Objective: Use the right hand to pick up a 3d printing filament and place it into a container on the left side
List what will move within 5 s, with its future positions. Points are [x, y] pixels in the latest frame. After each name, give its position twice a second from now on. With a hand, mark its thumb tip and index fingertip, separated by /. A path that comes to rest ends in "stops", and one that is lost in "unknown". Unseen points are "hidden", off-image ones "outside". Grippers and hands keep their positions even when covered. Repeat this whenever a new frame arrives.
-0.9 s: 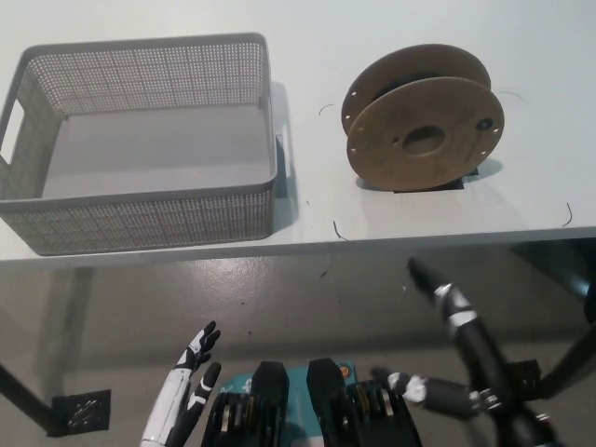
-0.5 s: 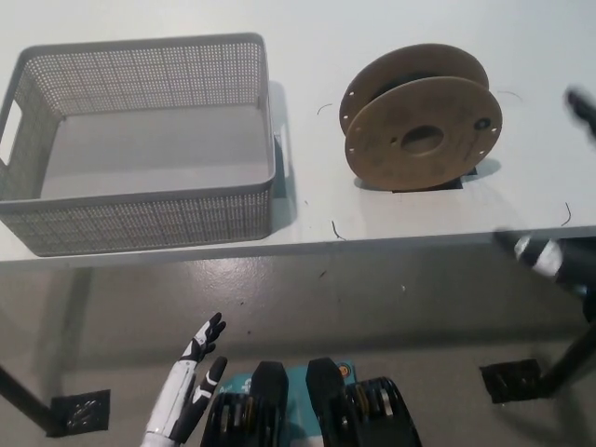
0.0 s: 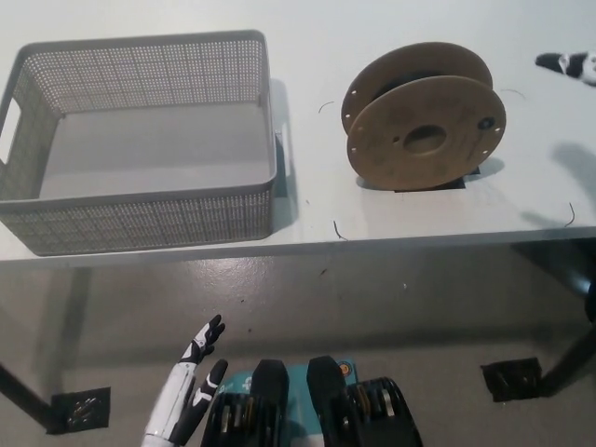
brown cardboard filament spool: [424, 117] [424, 117] [424, 117] [424, 117] [424, 117] [428, 118] [425, 112] [431, 105] [452, 126] [455, 114] [437, 55]
left robot hand: [223, 362]/[219, 317] [220, 364]/[214, 319] [230, 367]/[212, 318] [226, 365]/[213, 316] [238, 365]/[214, 316] [221, 363]/[213, 319] [218, 361]/[215, 319] [218, 356]/[215, 313] [219, 356]/[216, 313] [221, 358]/[218, 315] [225, 360]/[222, 316]
right robot hand: [537, 61]/[594, 0] [505, 45]/[559, 0] [472, 24]/[512, 0] [452, 9]/[461, 0] [441, 71]/[417, 0] [435, 111]/[407, 45] [420, 109]/[405, 44] [419, 82]/[436, 20] [469, 94]/[491, 85] [496, 94]/[451, 99] [488, 39]/[404, 42]

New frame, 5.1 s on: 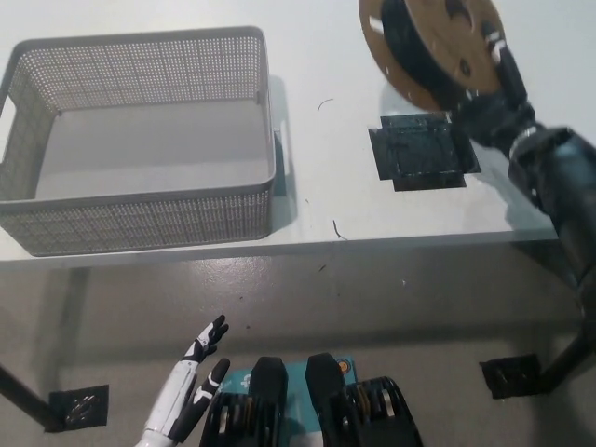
brown cardboard filament spool: [432, 41] [362, 6] [213, 15] [105, 56] [67, 127] stops
left robot hand: [225, 360]/[223, 317] [228, 361]/[225, 317] [231, 361]/[229, 315] [233, 361]/[231, 316] [235, 363]/[234, 318] [236, 359]/[236, 314] [237, 360]/[237, 316] [238, 362]/[237, 319] [239, 367]/[237, 325] [241, 368]/[238, 328] [244, 366]/[241, 325]
right robot hand: [485, 26]/[396, 28] [411, 0]/[331, 3] [242, 0]/[191, 11] [138, 0]/[114, 20] [135, 0]/[144, 12] [279, 0]/[303, 0] [410, 0]/[442, 0] [417, 81]/[447, 20] [430, 229]/[465, 128] [418, 363]/[454, 244] [388, 374]/[417, 280]

